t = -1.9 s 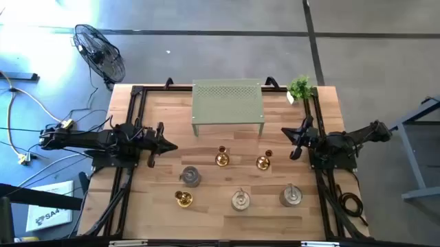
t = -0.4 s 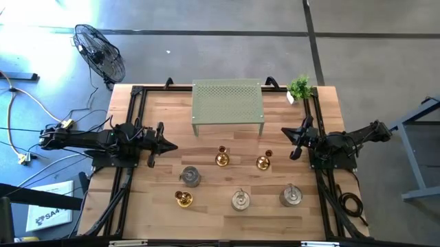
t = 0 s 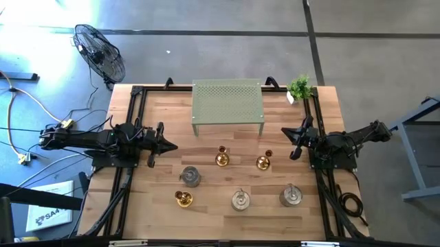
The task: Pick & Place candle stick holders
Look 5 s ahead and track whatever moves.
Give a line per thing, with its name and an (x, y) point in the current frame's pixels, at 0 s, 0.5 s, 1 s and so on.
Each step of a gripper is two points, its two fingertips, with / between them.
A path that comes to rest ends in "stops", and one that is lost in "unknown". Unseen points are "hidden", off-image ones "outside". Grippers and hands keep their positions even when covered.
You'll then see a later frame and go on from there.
robot's left gripper: (178, 148)/(178, 148) (178, 148)/(178, 148) (178, 147)/(178, 147) (178, 146)/(178, 146) (178, 140)/(178, 142) (178, 135)/(177, 144) stops
robot's right gripper: (281, 128)/(281, 128) (281, 128)/(281, 128) (281, 129)/(281, 129) (280, 133)/(280, 133) (280, 138)/(281, 131) (283, 138)/(284, 126) (278, 143)/(280, 131) (270, 154)/(271, 142) (267, 158)/(268, 147) stops

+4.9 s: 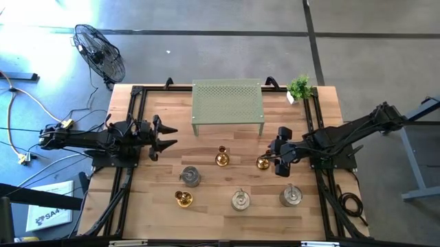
gold candlestick holder: (264, 161) (264, 161) (262, 158) (258, 155) (258, 155) (258, 155) (258, 155) (258, 154) (256, 148) (253, 142) (250, 124)
robot's right gripper: (266, 159)/(267, 147) (267, 158)/(268, 148) (267, 156)/(268, 150) (267, 153)/(267, 151) (265, 154)/(266, 144) (259, 155)/(261, 143) (257, 154)/(259, 142) (257, 152)/(258, 146) (256, 151)/(257, 145) (254, 144)/(254, 138) (252, 121)/(253, 115)

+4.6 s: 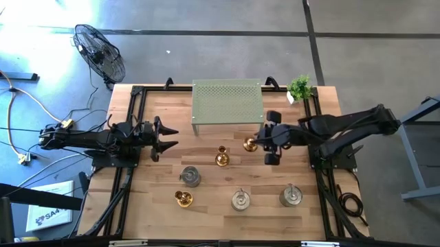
gold candlestick holder: (253, 141) (249, 120) (246, 99) (243, 82) (246, 82) stops
robot's right gripper: (253, 141)/(254, 135) (253, 116)/(254, 109) (253, 88)/(255, 81) (245, 78)/(248, 73) (252, 72)/(255, 68) (254, 73)/(257, 69) (251, 75)/(254, 72) (249, 77)/(253, 73) (249, 79)/(255, 73) (256, 82)/(263, 75) (265, 108)/(270, 100)

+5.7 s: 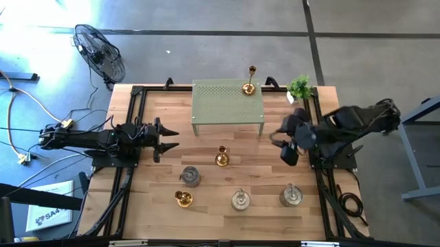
robot's left gripper: (179, 134)/(179, 144) (179, 134)/(179, 144) (177, 127)/(179, 136) (178, 130)/(180, 139) (177, 125)/(180, 140) (179, 131)/(179, 147) (179, 148)/(175, 164) (179, 155)/(172, 170) (181, 160)/(174, 174) (184, 163)/(177, 176) (186, 164)/(180, 178)
robot's right gripper: (272, 143)/(276, 132) (272, 142)/(277, 130) (264, 149)/(269, 137) (259, 152)/(264, 141) stops

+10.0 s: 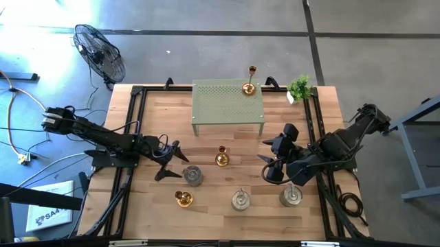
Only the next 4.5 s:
gray glass candle holder: (192, 176) (192, 176) (193, 177) (196, 181) (200, 187) (202, 188) stops
robot's left gripper: (189, 163)/(182, 177) (190, 166)/(183, 180) (193, 169)/(186, 183) (197, 173)/(189, 187) (203, 180)/(194, 193) (204, 180)/(194, 193) (204, 179)/(195, 192) stops
robot's right gripper: (258, 155)/(262, 143) (258, 155)/(262, 143) (258, 155)/(262, 143) (258, 155)/(262, 143) (258, 155)/(262, 143) (253, 169)/(256, 156) (234, 184)/(236, 171) (221, 196)/(222, 184) (216, 201)/(216, 189) (216, 202)/(217, 190)

